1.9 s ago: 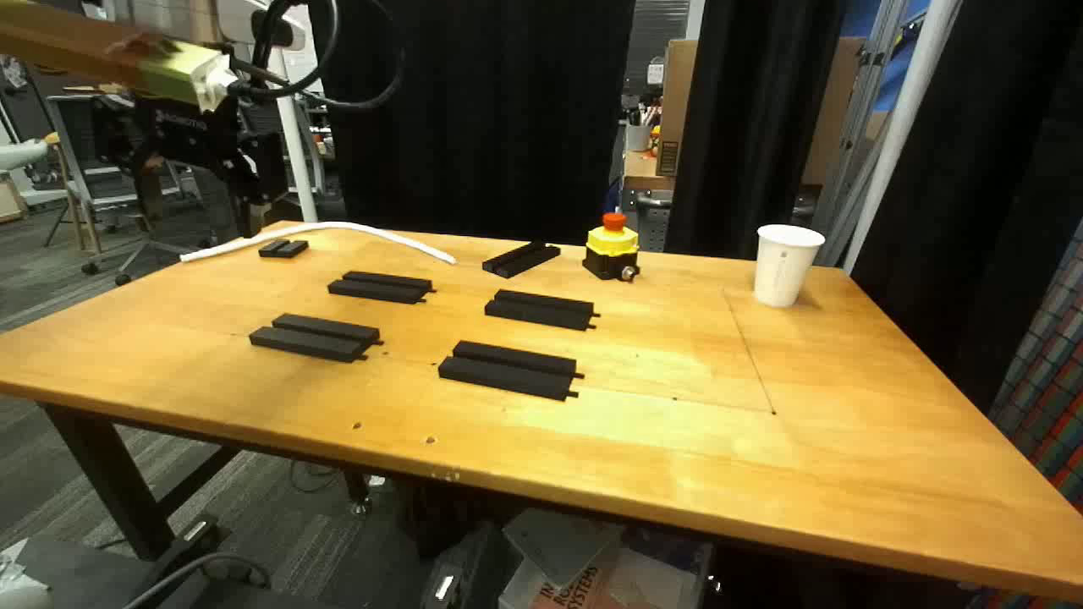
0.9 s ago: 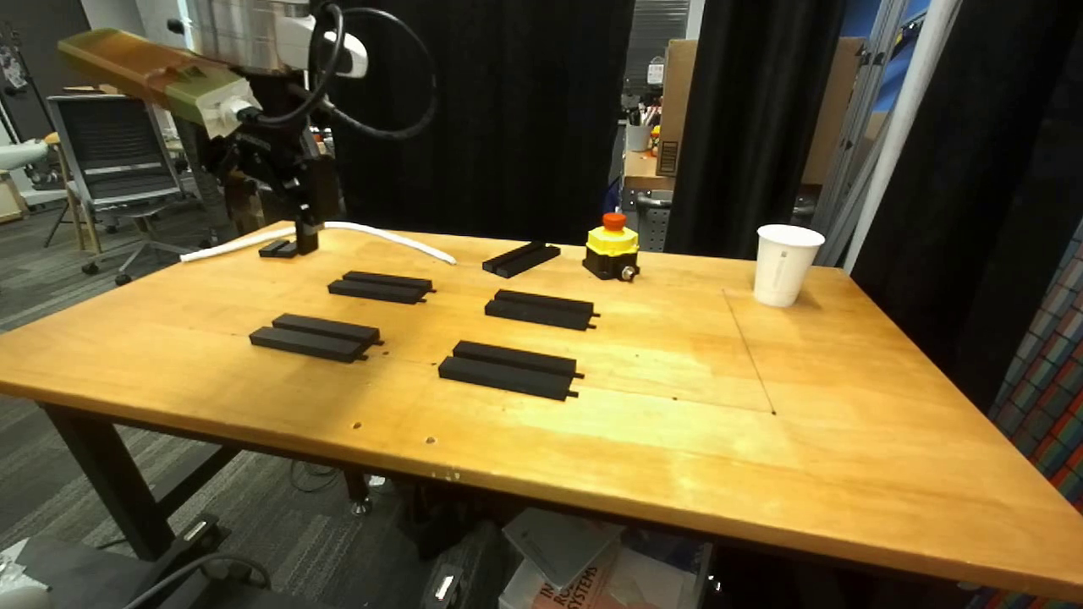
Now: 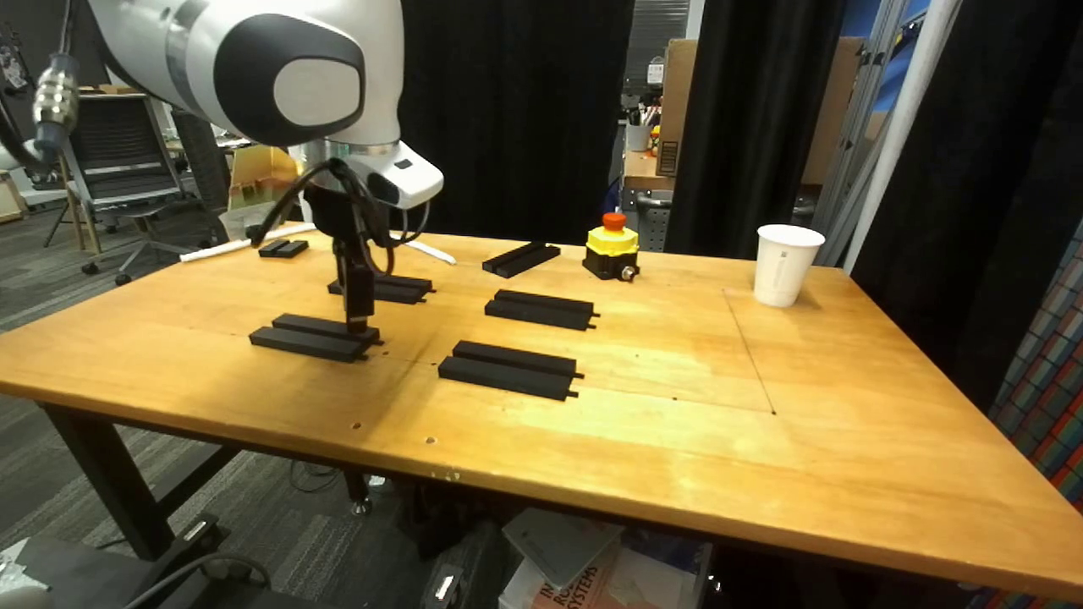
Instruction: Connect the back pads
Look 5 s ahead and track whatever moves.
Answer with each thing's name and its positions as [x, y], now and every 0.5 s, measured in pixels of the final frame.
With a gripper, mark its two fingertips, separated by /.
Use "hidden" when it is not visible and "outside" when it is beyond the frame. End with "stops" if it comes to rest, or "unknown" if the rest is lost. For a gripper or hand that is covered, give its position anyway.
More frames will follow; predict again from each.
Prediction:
black grooved pad: [509, 369] [509, 369] [509, 369] [509, 369] [509, 369] [509, 369] [509, 369] [509, 369] [509, 369] [514, 370] [536, 377]
gripper: [358, 329]/[347, 287] [338, 331]/[358, 287] [375, 353]/[415, 309] [453, 378]/[504, 338] [461, 356]/[505, 321] [460, 345]/[490, 310] [448, 364]/[472, 327] [440, 363]/[463, 327] [377, 343]/[402, 309] [373, 343]/[402, 308] [431, 397]/[458, 351]

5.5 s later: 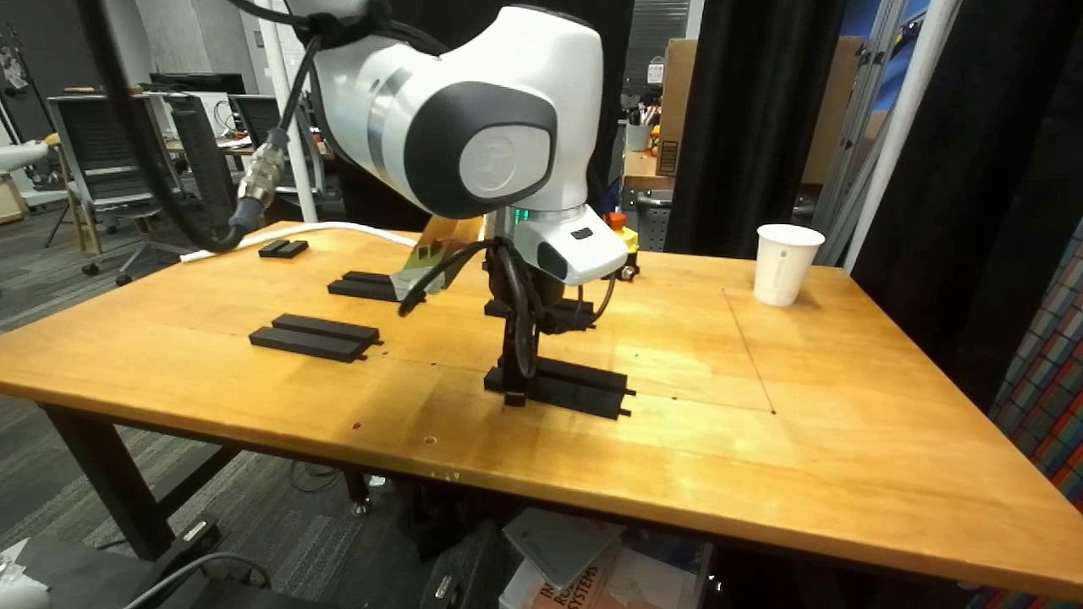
black grooved pad: [557, 384] [557, 384] [557, 384] [557, 384] [543, 376] [498, 356] [444, 339] [428, 344] [424, 351] [420, 355] [414, 352]
gripper: [515, 402]/[520, 349] [564, 419]/[564, 360] [558, 408]/[563, 350] [536, 417]/[548, 365] [499, 394]/[513, 360] [453, 369]/[469, 341] [385, 339]/[403, 313] [374, 350]/[397, 324] [370, 359]/[394, 333] stops

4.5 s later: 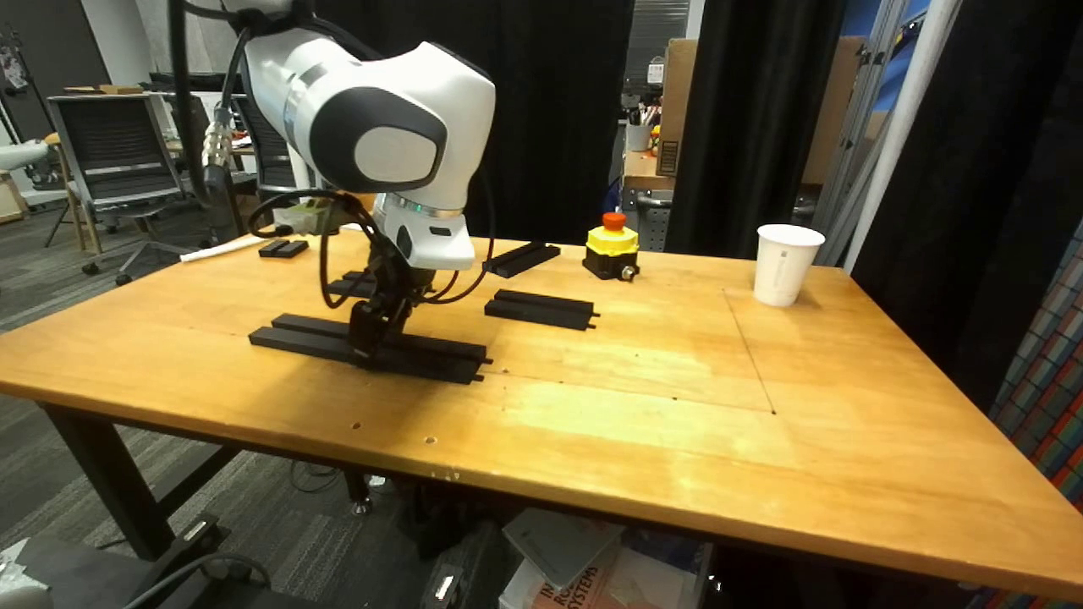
black grooved pad: [315, 337] [310, 335] [301, 332] [299, 330] [289, 326] [282, 326] stops
black grooved pad: [420, 355] [413, 352] [403, 347] [399, 345] [391, 340] [385, 338] stops
gripper: [365, 365]/[390, 339] [361, 361]/[387, 335] [350, 353]/[377, 327] [348, 355]/[374, 328] [339, 351]/[365, 324] [316, 349]/[349, 317] [300, 343]/[333, 311] [305, 289]/[329, 264] [370, 235]/[382, 212] [368, 252]/[384, 228] [355, 264]/[381, 240]

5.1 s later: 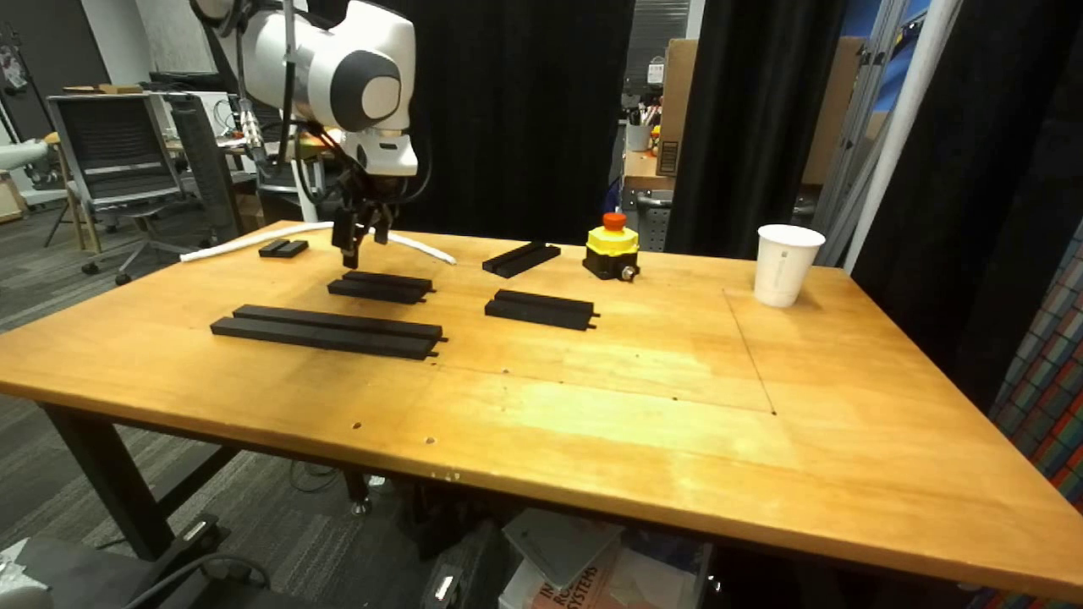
black grooved pad: [381, 288] [381, 288] [381, 288] [382, 287] [385, 286] [416, 300] [483, 282] [522, 290] [525, 306] [487, 325] [479, 333]
gripper: [353, 265]/[380, 243] [335, 276]/[369, 260] [334, 284]/[367, 268] [335, 291]/[367, 274] [341, 287]/[366, 273] [367, 303]/[391, 287] [436, 298]/[452, 280] [484, 304]/[493, 284] [472, 321]/[480, 298] [429, 332]/[442, 307] [422, 342]/[437, 316]

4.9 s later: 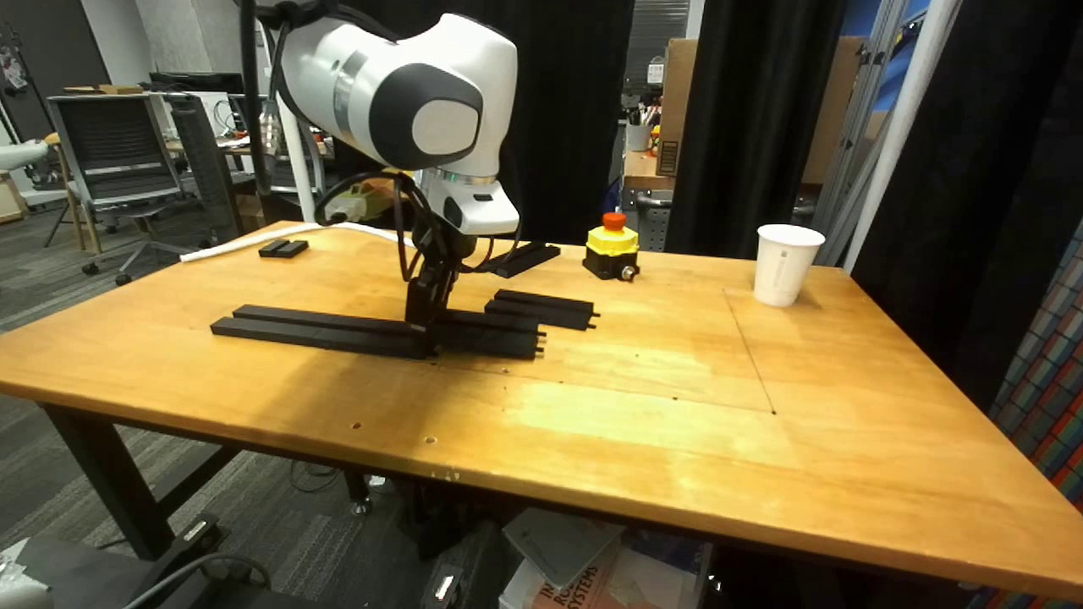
gripper: [421, 341]/[436, 315] [423, 344]/[439, 318] [428, 343]/[444, 317] [432, 344]/[448, 318] [439, 350]/[456, 323] [438, 357]/[453, 330] stops

